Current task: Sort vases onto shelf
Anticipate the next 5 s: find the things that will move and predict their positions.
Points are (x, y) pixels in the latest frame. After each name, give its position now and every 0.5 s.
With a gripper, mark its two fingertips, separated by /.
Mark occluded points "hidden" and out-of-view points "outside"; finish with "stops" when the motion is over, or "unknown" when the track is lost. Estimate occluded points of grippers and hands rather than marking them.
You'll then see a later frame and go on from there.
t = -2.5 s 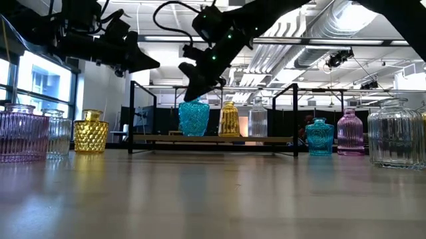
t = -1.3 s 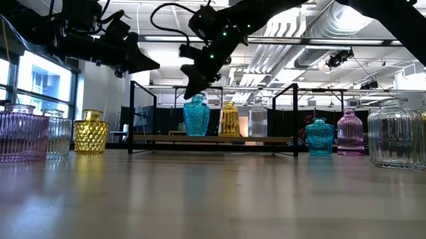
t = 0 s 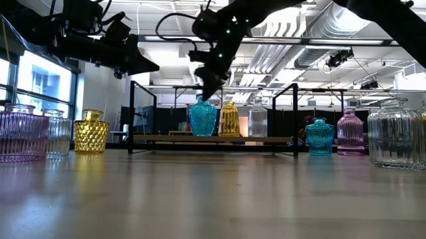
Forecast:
robot's right gripper: (205, 101)/(205, 101) (217, 106)/(217, 106) (215, 105)/(215, 104) (213, 104)/(214, 104) (217, 106)/(217, 106) (214, 107)/(214, 107) (213, 94)/(213, 94) (193, 95)/(193, 95) (201, 104)/(201, 103) (205, 105)/(205, 105) (212, 87)/(212, 87)

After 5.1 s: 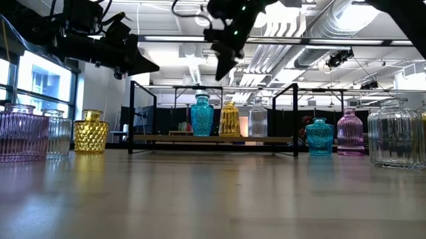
pink ribbed bottle vase: (350, 132) (350, 132) (350, 132) (350, 132) (350, 132) (353, 130) (349, 121) (332, 75) (282, 40) (220, 55) (186, 103)
robot's right gripper: (217, 80)/(217, 80) (258, 66)/(258, 66) (325, 71)/(328, 71) (344, 96)/(360, 94) (340, 115)/(357, 114) (345, 120)/(354, 120) (337, 110)/(343, 110) (324, 58)/(330, 58) (286, 8)/(290, 11) (207, 27)/(210, 30) (175, 79)/(178, 82)

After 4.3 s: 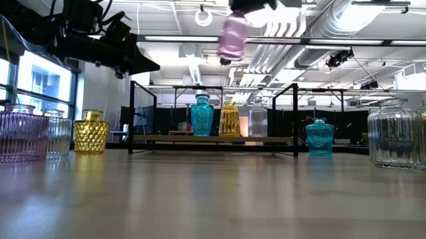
pink ribbed bottle vase: (234, 37) (200, 84) (178, 116) (175, 124) stops
robot's left gripper: (160, 67)/(160, 67) (160, 67)/(160, 67) (160, 67)/(160, 67) (160, 67)/(160, 67) (160, 67)/(160, 67) (161, 67)/(161, 67) (170, 58)/(170, 58) (164, 55)/(165, 53) (175, 80)/(175, 73) (179, 94)/(180, 88) (174, 100)/(174, 96)
robot's right gripper: (232, 11)/(234, 15) (182, 61)/(185, 64) (168, 95)/(171, 98) (165, 99)/(169, 101) (161, 91)/(165, 94) (162, 77)/(163, 77) (206, 56)/(206, 56) (253, 48)/(253, 48) (258, 57)/(258, 57) (257, 52)/(257, 52) (257, 51)/(257, 51)

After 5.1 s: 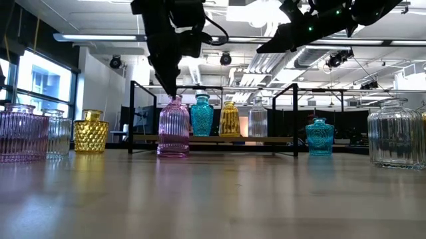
pink ribbed bottle vase: (174, 127) (174, 127) (172, 114) (175, 96) (174, 107) (175, 114) stops
robot's left gripper: (174, 101)/(174, 97) (177, 106)/(177, 103) (176, 92)/(176, 89) (171, 77)/(173, 74) (172, 92)/(175, 91) (173, 99)/(176, 98) (174, 98)/(177, 98) (174, 98)/(178, 98) (173, 98)/(177, 98) (176, 97)/(180, 97) (179, 85)/(183, 85)

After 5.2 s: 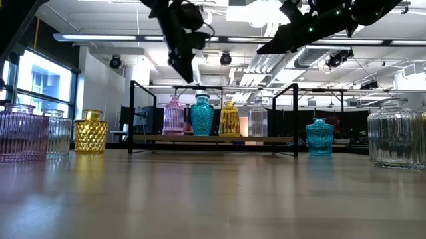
robot's left gripper: (190, 82)/(192, 81) (205, 96)/(205, 96) (208, 107)/(208, 107) (206, 110)/(206, 110) (208, 109)/(208, 109) (204, 111)/(204, 111) (201, 111)/(201, 111) (214, 103)/(214, 103) (220, 89)/(220, 89) (186, 68)/(186, 68) (154, 65)/(154, 65)

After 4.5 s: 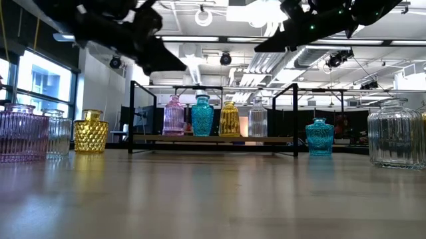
wide clear ribbed vase: (396, 133) (396, 133) (396, 133) (396, 133) (396, 133) (397, 133) (398, 133) (399, 133) (382, 132) (330, 113) (270, 80)
robot's left gripper: (186, 68)/(186, 68) (154, 65)/(154, 65) (134, 61)/(134, 61) (129, 67)/(129, 67) (129, 71)/(129, 71) (127, 82)/(127, 82) stops
robot's right gripper: (255, 50)/(255, 50) (250, 48)/(250, 48) (258, 57)/(258, 57) (294, 44)/(294, 45) (326, 56)/(325, 56) (362, 58)/(360, 64) (384, 92)/(383, 95) (392, 108)/(391, 109) (379, 113)/(379, 113) (330, 91)/(330, 92) (269, 58)/(269, 58)

